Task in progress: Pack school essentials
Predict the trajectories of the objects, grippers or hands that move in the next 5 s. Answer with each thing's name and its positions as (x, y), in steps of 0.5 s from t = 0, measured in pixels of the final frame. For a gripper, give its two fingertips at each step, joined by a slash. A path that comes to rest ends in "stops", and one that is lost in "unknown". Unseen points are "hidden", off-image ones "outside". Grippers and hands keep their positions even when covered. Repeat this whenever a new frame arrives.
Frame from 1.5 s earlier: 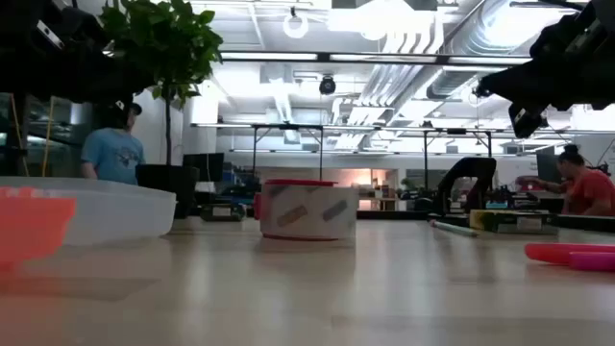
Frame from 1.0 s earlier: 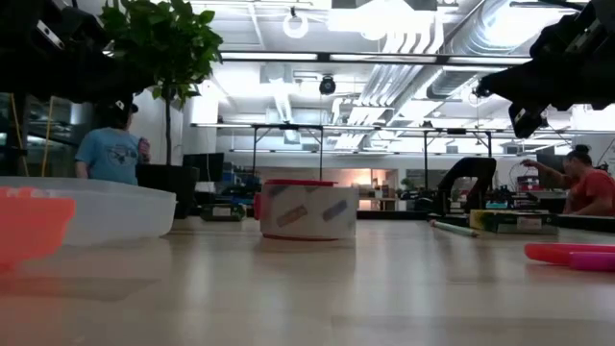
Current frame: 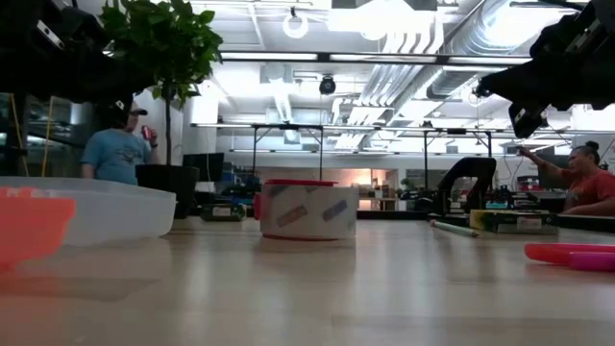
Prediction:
robot's left gripper: (154, 53)/(154, 52) (154, 53)/(154, 52) (154, 53)/(154, 52) (154, 53)/(154, 52) (154, 53)/(154, 52) (154, 53)/(154, 52) (156, 33)/(156, 33) outside outside outside outside
robot's right gripper: (480, 84)/(480, 84) (480, 84)/(480, 84) (480, 84)/(480, 84) (480, 84)/(480, 84) (480, 84)/(480, 84) (487, 9)/(487, 9) (436, 5)/(436, 5) outside (417, 24)/(419, 30) (489, 151)/(514, 153) (516, 207)/(546, 209)

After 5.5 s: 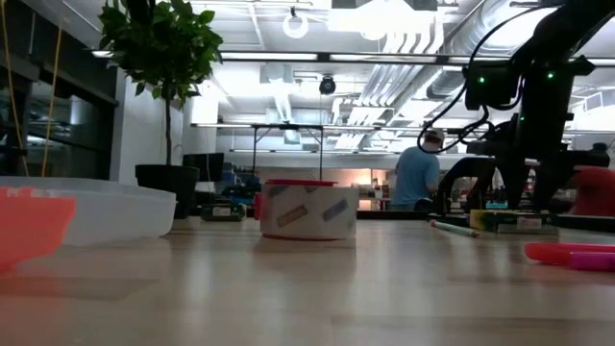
yellow and green crayon box: (513, 222) (507, 223) (503, 222) (433, 126) (379, 49) (325, 14) (300, 15) (298, 13) (298, 14) (297, 14) (264, 13)
robot's left gripper: outside outside outside outside outside outside outside (283, 10)/outside (290, 10)/outside outside (276, 0)/outside
robot's right gripper: (512, 210)/(532, 212) (503, 222)/(522, 227) (504, 217)/(505, 217) (435, 124)/(435, 124) (389, 32)/(389, 32) (330, 4)/(330, 4) (313, 3)/(313, 3) (313, 1)/(313, 1) (314, 2)/(314, 2) outside/(315, 2) outside

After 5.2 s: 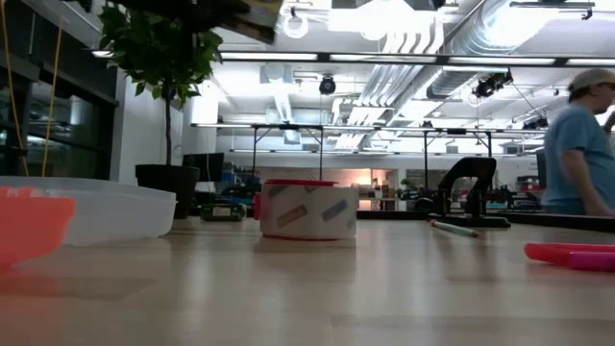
yellow and green crayon box: (242, 12) (178, 4) (60, 63) (62, 114) (65, 156) (68, 168) (71, 174) (78, 191) (82, 211) stops
robot's left gripper: outside outside (3, 16)/outside (54, 79)/(50, 69) (34, 110)/(26, 101) (30, 130)/(23, 121) (57, 142)/(35, 110) (116, 106)/(103, 72) (117, 56)/(105, 35) (14, 113)/(13, 113) (28, 155)/(28, 155)
robot's right gripper: outside outside/(391, 4) outside/(391, 7) outside/(392, 8) stops

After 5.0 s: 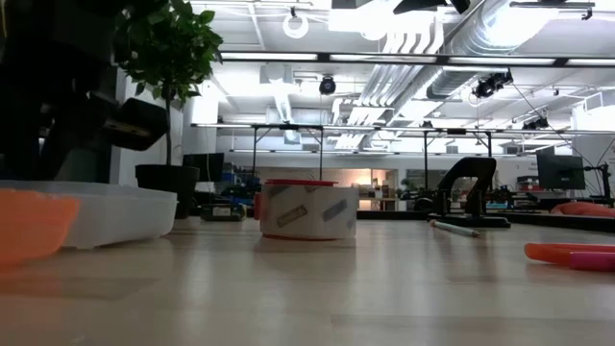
yellow and green crayon box: (84, 212) (88, 210) (88, 210) (93, 211) (97, 211) stops
robot's left gripper: (28, 155)/(28, 155) (74, 88)/(74, 88) outside (2, 175)/(2, 175) outside outside outside outside outside (235, 68)/(236, 57) (229, 161)/(231, 168)
robot's right gripper: outside/(395, 11) outside/(395, 11) outside/(396, 13) outside/(397, 14) outside/(397, 14) outside/(392, 11) outside/(367, 3) outside outside outside outside

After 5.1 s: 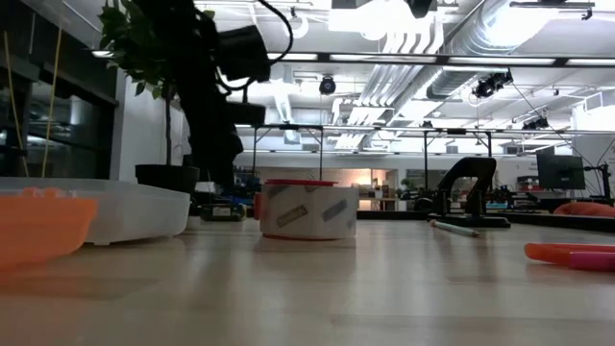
yellow and green crayon box: (222, 212) (222, 212) (222, 212) (221, 211) (214, 209) (206, 212) (206, 215) (207, 217) stops
robot's left gripper: (229, 163)/(230, 170) (232, 174)/(232, 183) (226, 186)/(225, 192) (224, 189)/(224, 189) (213, 176)/(213, 176) (201, 175)/(199, 175) (213, 136)/(211, 129) (175, 139)/(187, 125) (175, 179)/(193, 168) (186, 190)/(204, 179) (202, 183)/(204, 181)

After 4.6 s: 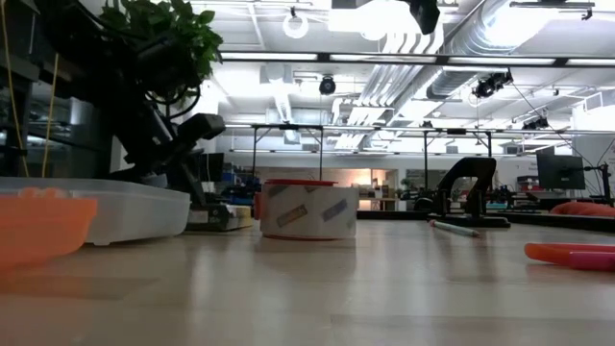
yellow and green crayon box: (98, 211) (98, 211) (98, 211) (98, 211) (98, 211) (98, 211) (98, 214) (104, 213) (112, 212) stops
yellow and green crayon box: (210, 217) (211, 215) (199, 134) (187, 53) (130, 51) (55, 100) (16, 150) (14, 172) (29, 174) (15, 187) (21, 208)
robot's left gripper: (185, 193)/(200, 184) (205, 178)/(205, 178) (217, 137)/(217, 137) (210, 9)/(210, 9) (145, 14)/(145, 14) (55, 46)/(55, 46) outside outside (20, 113)/(20, 113) (20, 113)/(27, 112) (62, 69)/(78, 58)

